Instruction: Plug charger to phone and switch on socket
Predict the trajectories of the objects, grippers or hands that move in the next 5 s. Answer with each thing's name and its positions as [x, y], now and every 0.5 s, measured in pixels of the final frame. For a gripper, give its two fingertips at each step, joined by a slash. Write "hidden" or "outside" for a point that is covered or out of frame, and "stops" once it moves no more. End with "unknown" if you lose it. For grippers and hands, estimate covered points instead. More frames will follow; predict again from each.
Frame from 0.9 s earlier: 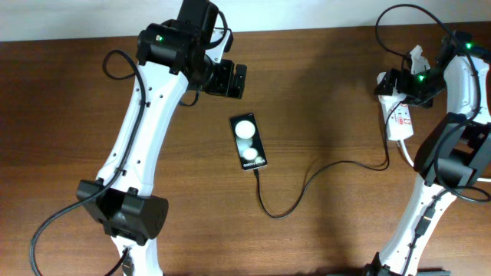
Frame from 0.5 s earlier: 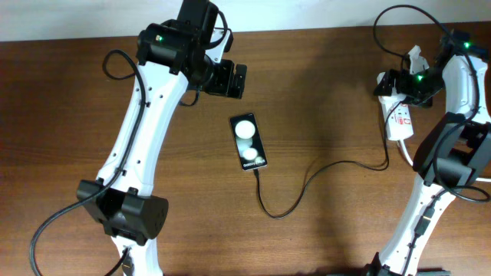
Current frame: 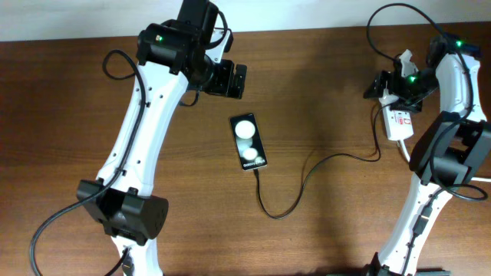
robot's left gripper: [203, 84]/[241, 89] [203, 84]/[242, 89] [203, 84]/[242, 89] [182, 75]/[223, 82] [153, 98]/[198, 101] [137, 143]/[181, 145] [126, 172]/[163, 165] [122, 177]/[163, 175] stops
robot's right gripper: [364, 95]/[389, 107] [406, 70]/[445, 81] [406, 70]/[445, 81] [406, 70]/[445, 81] [406, 70]/[445, 81] [406, 70]/[445, 81] [406, 70]/[445, 81] [406, 70]/[445, 81] [406, 70]/[445, 81] [406, 70]/[445, 81] [346, 64]/[381, 63]

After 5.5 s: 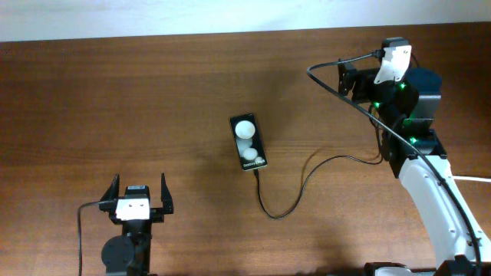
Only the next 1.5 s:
robot's right gripper: [340, 62]/[379, 57] [351, 107]/[394, 102] [347, 155]/[388, 152] [343, 168]/[384, 163]

